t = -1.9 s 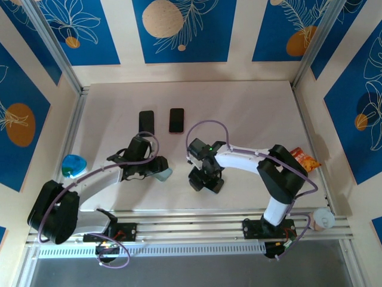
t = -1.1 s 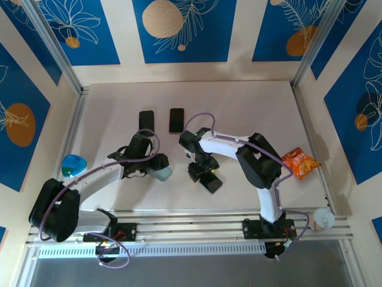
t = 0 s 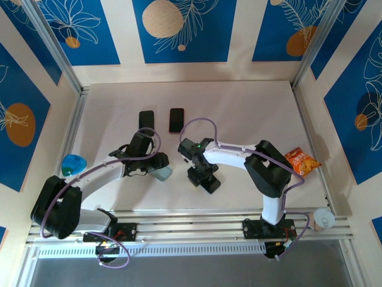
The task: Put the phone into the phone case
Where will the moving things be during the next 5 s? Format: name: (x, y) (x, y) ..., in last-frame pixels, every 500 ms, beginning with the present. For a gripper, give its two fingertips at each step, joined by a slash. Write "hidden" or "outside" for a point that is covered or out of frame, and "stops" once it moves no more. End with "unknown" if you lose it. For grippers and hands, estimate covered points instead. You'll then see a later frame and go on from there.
black smartphone: (207, 180) (207, 179) (202, 174) (200, 170) (200, 168) (198, 161) (196, 147) (199, 139) (203, 137) (204, 137) (207, 140)
robot's left gripper: (160, 165)/(167, 163) (165, 164)/(172, 162) (178, 162)/(184, 159) (186, 163)/(191, 161) (191, 160)/(193, 160) (192, 158)/(193, 158) (187, 141)/(188, 140) (191, 137)/(192, 136) (193, 134)/(194, 134) (193, 137)/(195, 135) (192, 141)/(196, 138)
robot's right gripper: (198, 182)/(209, 172) (199, 180)/(208, 170) (196, 173)/(206, 165) (193, 170)/(202, 162) (193, 169)/(203, 161) (192, 168)/(205, 160) (205, 153)/(217, 158) (206, 142)/(212, 148) (207, 139)/(209, 142) (211, 139)/(212, 141) (213, 141)/(213, 141)

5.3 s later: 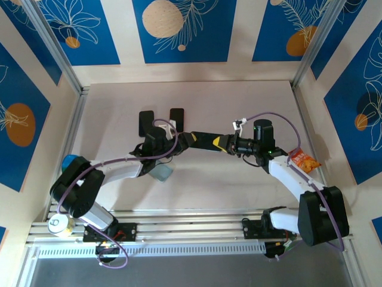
black smartphone: (208, 142) (214, 141) (215, 145) (215, 147) (219, 146) (213, 155) (193, 161) (179, 154) (177, 156) (175, 159) (174, 160)
light blue phone case: (157, 169) (157, 169) (157, 169) (159, 169) (174, 165) stops
robot's left gripper: (190, 142)/(195, 138) (174, 150)/(178, 148) (165, 170)/(165, 170) (172, 175)/(172, 175) (187, 166)/(187, 166) (180, 148)/(180, 148) (152, 150)/(152, 150) (151, 152)/(151, 152) (151, 155)/(151, 155) (152, 157)/(152, 157) (154, 159)/(154, 159)
robot's right gripper: (214, 142)/(215, 143) (221, 141)/(222, 142) (222, 147)/(222, 147) (223, 148)/(223, 149) (227, 148)/(228, 148) (222, 156)/(222, 156) (198, 166)/(199, 166) (182, 154)/(183, 154) (178, 159)/(179, 159) stops

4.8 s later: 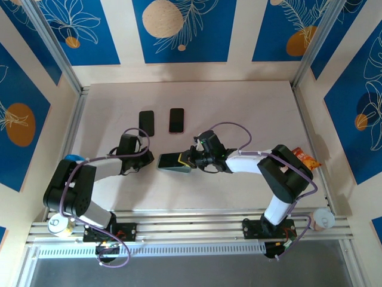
robot's left gripper: (152, 158)/(152, 158) (154, 159)/(154, 159) (155, 158)/(155, 158) (155, 158)/(155, 158) (155, 158)/(155, 158) (156, 157)/(156, 157) (158, 156)/(158, 156) (159, 155)/(159, 155) (159, 156)/(159, 156) (162, 153)/(162, 153) (165, 155)/(165, 155)
robot's right gripper: (180, 160)/(181, 160) (178, 158)/(178, 159) (176, 158)/(177, 159) (176, 158)/(177, 158) (177, 159)/(180, 160) (178, 161)/(185, 164) (178, 161)/(190, 164) (178, 160)/(192, 164) (182, 161)/(194, 165) (190, 169)/(190, 169) (188, 170)/(188, 170)

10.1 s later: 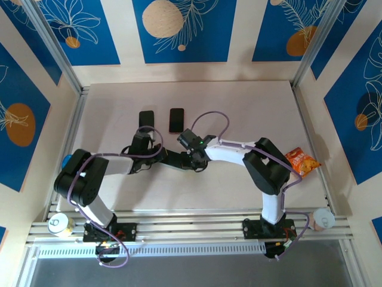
black smartphone: (175, 159) (183, 159) (191, 160) (194, 159) (192, 155) (194, 150) (198, 141) (198, 128) (196, 120) stops
light blue phone case: (175, 160) (183, 161) (191, 161) (194, 160) (192, 156) (194, 150) (198, 141) (198, 128) (196, 120) stops
robot's left gripper: (166, 154)/(166, 154) (181, 153)/(181, 153) (193, 151)/(193, 151) (192, 151)/(192, 151) (172, 148)/(172, 148) (162, 150)/(162, 150) (160, 150)/(160, 150) (158, 151)/(158, 151) (155, 151)/(155, 151) (136, 136)/(151, 133) (119, 134)/(141, 135)
robot's right gripper: (188, 169)/(188, 169) (196, 174)/(196, 174) (211, 165)/(211, 165) (205, 173)/(205, 173) (198, 170)/(198, 170) (197, 160)/(198, 160) (204, 153)/(204, 153) (200, 137)/(201, 137) (197, 129)/(197, 129) (218, 109)/(231, 113) (245, 134)/(264, 137)

